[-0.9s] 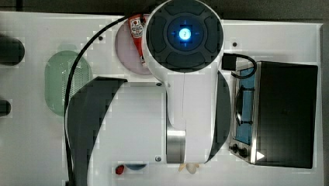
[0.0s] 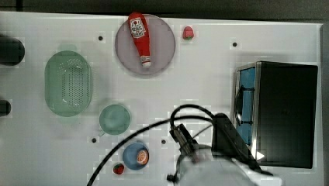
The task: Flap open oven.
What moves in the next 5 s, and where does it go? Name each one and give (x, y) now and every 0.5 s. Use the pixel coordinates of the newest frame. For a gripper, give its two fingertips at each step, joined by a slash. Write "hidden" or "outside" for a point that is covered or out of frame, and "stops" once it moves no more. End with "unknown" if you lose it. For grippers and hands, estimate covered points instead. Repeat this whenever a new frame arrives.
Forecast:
blue oven door with black handle: (245, 106) (245, 106) (245, 106) (245, 106) (245, 106) (245, 106) (245, 106) (237, 105) (223, 104) (217, 103) (216, 103)
gripper: (197, 158)/(185, 137) (201, 145)/(194, 135) (233, 120)/(223, 114) (260, 114)/(250, 112) (260, 117)/(251, 116) (254, 114)/(245, 113) (251, 110)/(243, 110) (235, 105)/(227, 106) (206, 105)/(199, 106) (199, 108)/(193, 109) (194, 103)/(187, 102)

